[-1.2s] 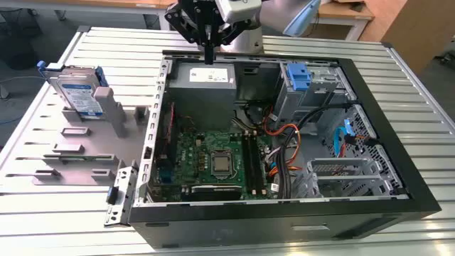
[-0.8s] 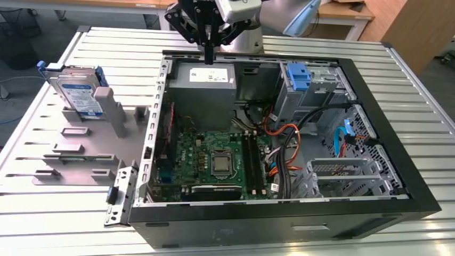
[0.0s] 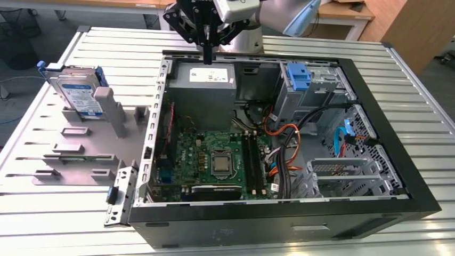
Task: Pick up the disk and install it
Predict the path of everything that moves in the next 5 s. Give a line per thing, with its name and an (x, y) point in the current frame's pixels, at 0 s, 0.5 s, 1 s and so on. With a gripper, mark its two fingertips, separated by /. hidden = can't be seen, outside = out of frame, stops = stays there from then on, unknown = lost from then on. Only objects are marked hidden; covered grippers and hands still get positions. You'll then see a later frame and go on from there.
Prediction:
black robot gripper: (205, 63)/(210, 63) (204, 63)/(208, 63) (202, 63)/(206, 63) (200, 63)/(204, 63) (198, 63)/(202, 63) (191, 63)/(195, 63) (183, 63)/(188, 63) (176, 63)/(181, 63) (169, 63)/(173, 63) (162, 63)/(166, 63) (155, 63)/(160, 63)

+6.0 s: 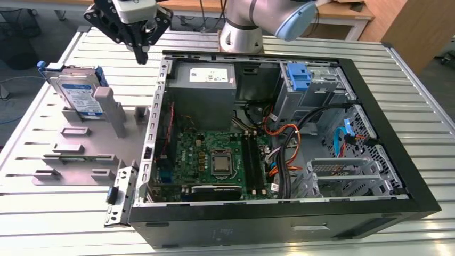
black robot gripper: (140, 63)/(144, 63) (137, 63)/(141, 63) (135, 63)/(139, 63) (134, 63)/(139, 63) (132, 63)/(136, 63) (129, 63)/(134, 63) (127, 63)/(131, 63) (127, 63)/(131, 63) (127, 63)/(131, 63) (120, 64)/(124, 64) (114, 64)/(118, 64)

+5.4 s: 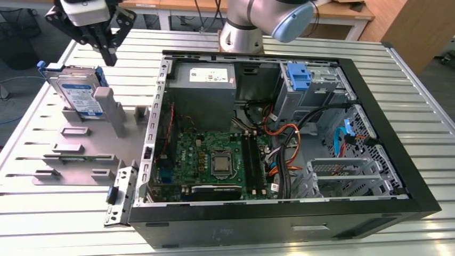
black robot gripper: (109, 65)/(113, 65) (102, 65)/(107, 65) (95, 64)/(100, 64) (88, 63)/(92, 63) (82, 63)/(86, 63) (77, 64)/(81, 64) (71, 64)/(75, 64) (66, 64)/(70, 63) stops

